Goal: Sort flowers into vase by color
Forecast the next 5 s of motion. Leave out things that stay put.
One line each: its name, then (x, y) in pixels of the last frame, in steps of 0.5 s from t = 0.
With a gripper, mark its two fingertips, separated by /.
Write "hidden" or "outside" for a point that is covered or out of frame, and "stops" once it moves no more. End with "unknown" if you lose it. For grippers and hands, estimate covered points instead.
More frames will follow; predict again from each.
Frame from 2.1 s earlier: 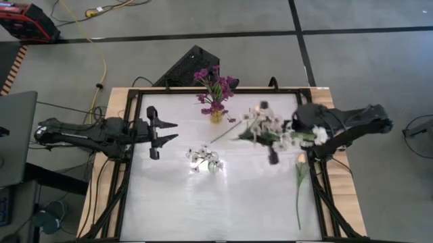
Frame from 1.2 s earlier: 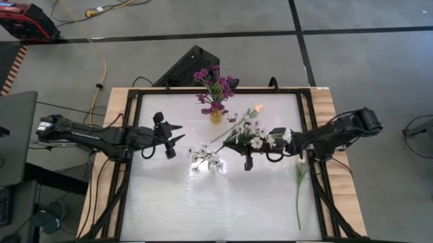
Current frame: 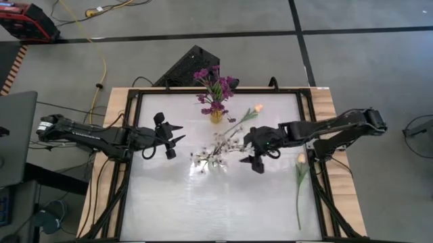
peach tulip: (300, 188) (300, 188) (300, 188) (300, 188) (300, 188) (295, 174) (286, 149) (277, 125) (248, 117) (214, 113) (186, 110)
robot's left gripper: (183, 127)/(185, 134) (183, 128)/(185, 135) (185, 131)/(187, 138) (192, 136)/(194, 143) (194, 139)/(195, 146) (195, 138)/(196, 145) (191, 133)/(192, 140) (185, 136)/(184, 144) (180, 125)/(180, 134) (182, 121)/(183, 129) (181, 119)/(183, 127)
robot's right gripper: (239, 161)/(239, 151) (262, 157)/(262, 146) (286, 178)/(281, 167) (291, 193)/(296, 183) (297, 191)/(306, 188) (294, 194)/(301, 192) (286, 181)/(287, 181) (269, 132)/(269, 132) (262, 93)/(262, 93) (206, 102)/(206, 102) (184, 121)/(184, 120)

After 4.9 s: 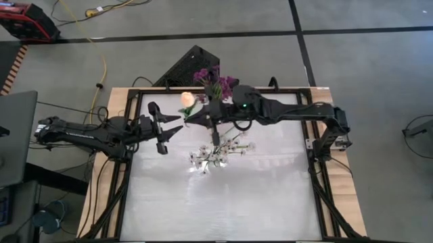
peach tulip: (187, 109) (182, 111) (182, 113) (183, 116) (186, 110) (189, 110) (192, 113) (197, 104) (203, 114) (202, 117) (200, 120)
robot's left gripper: (181, 117)/(183, 125) (184, 121)/(186, 129) (184, 122)/(185, 129) (184, 127)/(184, 127) (181, 123)/(181, 123) (187, 127)/(187, 127) (187, 129)/(187, 129) (186, 127)/(186, 127) (190, 130)/(190, 130) (190, 130)/(190, 131) (195, 129)/(195, 139)
robot's right gripper: (186, 119)/(186, 119) (182, 122)/(182, 122) (183, 126)/(183, 125) (183, 126)/(183, 124) (192, 129)/(191, 119) (192, 123)/(192, 120) (191, 131)/(191, 120) (192, 134)/(192, 118) (191, 130)/(191, 118) (191, 125)/(191, 124) (191, 128)/(191, 127)

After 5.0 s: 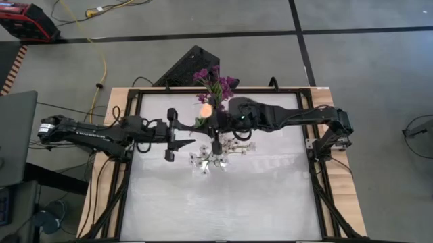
small white blossom sprig: (207, 161) (207, 161) (207, 161) (207, 161) (207, 161) (207, 161) (207, 161) (207, 161) (210, 161) (220, 162) (223, 163)
peach tulip: (200, 120) (198, 125) (194, 124) (171, 116) (167, 117) (176, 122) (184, 124) (193, 126) (196, 130) (199, 133) (199, 133)
robot's left gripper: (195, 129)/(195, 139) (200, 129)/(200, 138) (200, 133)/(200, 133) (194, 126)/(194, 126) (177, 127)/(177, 127) (192, 138)/(192, 138) (201, 140)/(201, 140) (204, 142)/(204, 142) (205, 145)/(205, 145) (212, 148)/(212, 148) (209, 146)/(209, 146)
robot's right gripper: (191, 128)/(191, 127) (191, 133)/(191, 132) (192, 134)/(192, 131) (204, 134)/(203, 121) (240, 134)/(241, 122) (250, 146)/(251, 134) stops

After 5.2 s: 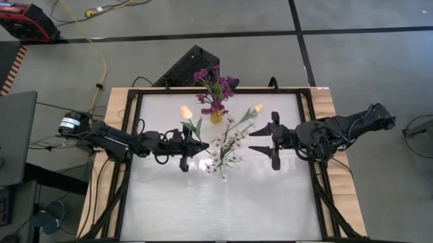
peach tulip: (198, 132) (199, 135) (204, 134) (211, 134) (211, 136) (206, 139) (201, 141) (205, 140) (209, 138) stops
robot's left gripper: (209, 146)/(209, 146) (210, 148)/(210, 148) (214, 147)/(214, 147) (216, 147)/(216, 147) (216, 147)/(216, 150) (208, 148)/(208, 155) (201, 148)/(200, 155) (196, 155)/(193, 161) (192, 149)/(192, 152) (184, 144)/(184, 145) (188, 152)/(188, 152)

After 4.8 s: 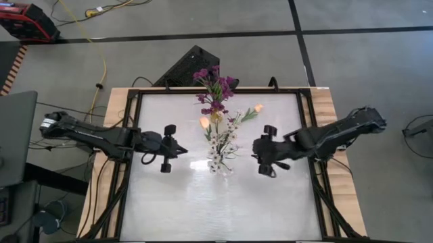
peach tulip: (239, 122) (239, 122) (239, 122) (254, 129) (266, 147) (260, 178) (258, 193) (258, 193) (258, 193) (256, 190) (262, 174)
robot's right gripper: (251, 155)/(253, 144) (242, 140)/(242, 131) (236, 129)/(235, 121) (246, 130)/(246, 130) (264, 145)/(264, 145) (264, 175)/(264, 174) (258, 196)/(256, 193) (253, 198)/(260, 195) (257, 192)/(265, 193) (259, 185)/(264, 187) (264, 174)/(264, 174)

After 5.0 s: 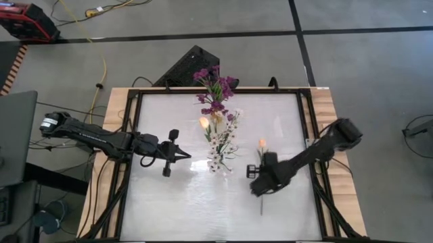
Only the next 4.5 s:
peach tulip: (262, 174) (258, 147) (254, 146) (261, 146) (266, 129) (254, 132) (242, 135) (235, 139) (232, 141) (228, 148)
robot's left gripper: (191, 156)/(191, 156) (191, 156)/(191, 156) (193, 154)/(193, 154) (194, 151)/(194, 151) stops
robot's right gripper: (264, 174)/(264, 174) (257, 149)/(257, 149) (251, 148)/(251, 148) (266, 150)/(266, 150) (260, 132)/(260, 132) (245, 132)/(245, 132) (238, 136)/(238, 136) (232, 141)/(232, 141) (230, 141)/(230, 141) (229, 144)/(229, 142)

